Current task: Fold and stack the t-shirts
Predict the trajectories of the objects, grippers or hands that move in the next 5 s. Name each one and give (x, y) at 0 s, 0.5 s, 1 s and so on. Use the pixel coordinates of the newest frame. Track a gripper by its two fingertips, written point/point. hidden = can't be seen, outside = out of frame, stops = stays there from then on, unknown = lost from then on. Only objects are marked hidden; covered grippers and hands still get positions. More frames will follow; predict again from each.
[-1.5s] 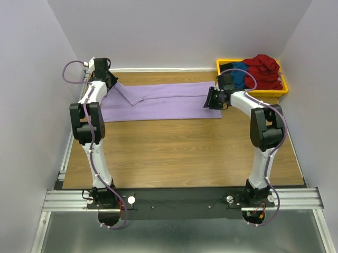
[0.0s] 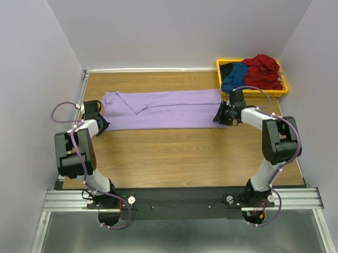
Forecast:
lavender t-shirt: (163, 110) (164, 114) (165, 118) (165, 121) stops
robot's left gripper: (104, 128)/(104, 128) (107, 132)/(110, 130) (107, 104)/(111, 100) (115, 101)/(118, 98) (117, 101)/(118, 101) (115, 98)/(115, 98) (115, 100)/(115, 100) (116, 100)/(116, 100) (116, 100)/(116, 100) (115, 100)/(115, 100) (115, 97)/(115, 97)
robot's right gripper: (214, 121)/(220, 123) (213, 120)/(218, 122) (181, 117)/(186, 118) (172, 116)/(177, 117) (167, 115)/(171, 116) (155, 118)/(159, 120) (141, 119)/(145, 122) (140, 118)/(143, 121) (139, 118)/(141, 120) (142, 123)/(142, 123) (145, 119)/(145, 119)

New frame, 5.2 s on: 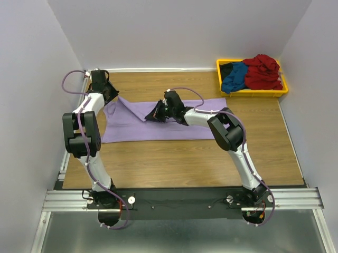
lavender t-shirt: (165, 120) (166, 120) (166, 120) (165, 121) (165, 121) (165, 121) (168, 122) (171, 124) (175, 128) (176, 130) (183, 127)
robot's left gripper: (116, 94)/(116, 94) (119, 90)/(119, 90) (114, 101)/(114, 101) (113, 105)/(113, 105) (111, 113)/(111, 113) (106, 113)/(109, 110) (117, 124)/(118, 123) (120, 109)/(121, 109) (119, 87)/(124, 85) (100, 95)/(114, 89) (105, 107)/(119, 102)
robot's right gripper: (146, 119)/(146, 119) (147, 118)/(147, 118) (148, 120)/(148, 120) (147, 121)/(147, 121) (148, 124)/(148, 124) (152, 121)/(156, 122) (186, 124)/(192, 124) (191, 133)/(196, 133) (178, 133)/(183, 130) (147, 110)/(152, 109) (152, 100)/(158, 99)

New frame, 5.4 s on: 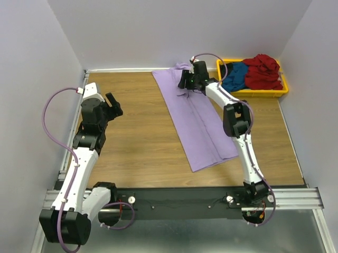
lavender t-shirt: (196, 119) (196, 119) (192, 121) (178, 123) stops
robot's left gripper: (104, 108)/(118, 103) (113, 111)/(126, 107) (114, 117)/(130, 114) (119, 126)/(134, 123) (149, 152)/(163, 151) (151, 159)/(164, 157) (150, 165)/(162, 163) (152, 171)/(159, 171) (153, 172)/(160, 172) (152, 172)/(158, 172) (154, 174)/(158, 173)
robot's right gripper: (178, 87)/(185, 87) (192, 122)/(197, 122) (182, 154)/(187, 153) (160, 155)/(166, 153) (204, 160)/(212, 160) (203, 170)/(210, 170) (205, 173)/(205, 173) stops

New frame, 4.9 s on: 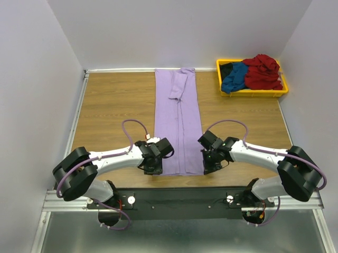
lavender t-shirt: (178, 123) (178, 124) (176, 130) (174, 128) (172, 121) stops
robot's left gripper: (153, 174)/(158, 174) (159, 176)/(159, 176) (167, 195)/(167, 195) (156, 141)/(156, 141) (151, 125)/(151, 125) (151, 122)/(151, 122) (146, 122)/(155, 122) (160, 131)/(165, 130) (163, 147)/(166, 147) (158, 149)/(162, 149) (159, 147)/(162, 147)
robot's right gripper: (205, 173)/(205, 173) (205, 174)/(205, 174) (208, 182)/(208, 182) (198, 134)/(198, 134) (193, 118)/(193, 118) (195, 115)/(195, 115) (192, 115)/(195, 114) (181, 122)/(182, 122) (176, 122)/(177, 122) (175, 100)/(177, 100) (181, 138)/(183, 138)

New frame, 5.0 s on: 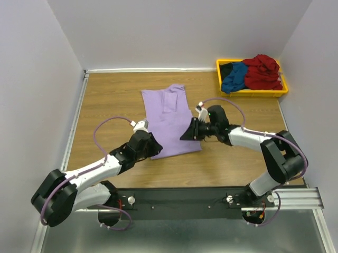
lavender t-shirt: (171, 122) (171, 122) (171, 122) (171, 123) (171, 123) (171, 123) (171, 123) (171, 123) (171, 123) (171, 123) (176, 139)
robot's left gripper: (159, 147)/(162, 147) (157, 157)/(158, 157) (157, 152)/(159, 151) (154, 151)/(157, 150) (145, 152)/(156, 149) (144, 156)/(155, 153) (145, 159)/(156, 157) (146, 159)/(157, 157) (150, 159)/(156, 158) (155, 159)/(156, 159) (161, 171)/(161, 171)
robot's right gripper: (181, 138)/(183, 138) (191, 153)/(193, 154) (188, 141)/(190, 142) (193, 143)/(197, 145) (200, 146)/(208, 147) (200, 148)/(205, 148) (198, 150)/(201, 150) (198, 150)/(198, 150) (198, 150)/(198, 150) (198, 150)/(198, 150) (200, 164)/(200, 164)

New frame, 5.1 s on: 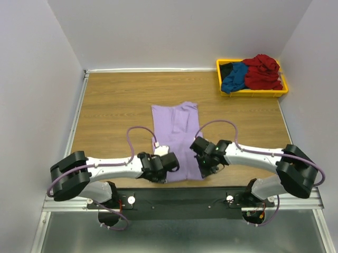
lavender t-shirt: (177, 143) (181, 150) (182, 139) (182, 126) (179, 121) (177, 118) (177, 116) (177, 116) (179, 121) (182, 126) (182, 126)
robot's left gripper: (162, 181)/(162, 181) (164, 177)/(164, 177) (168, 139)/(168, 139) (158, 121)/(158, 121) (153, 112)/(153, 112) (151, 109)/(151, 109) (142, 107)/(151, 104) (171, 122)/(172, 122) (169, 137)/(169, 137) (161, 140)/(162, 140) (163, 143)/(164, 143)
robot's right gripper: (203, 176)/(203, 176) (206, 170)/(206, 170) (201, 129)/(201, 129) (202, 107)/(202, 107) (196, 99)/(196, 99) (193, 96)/(193, 96) (196, 97)/(201, 97) (191, 102)/(194, 103) (196, 126)/(197, 128) (191, 128)/(193, 131) (175, 139)/(178, 142)

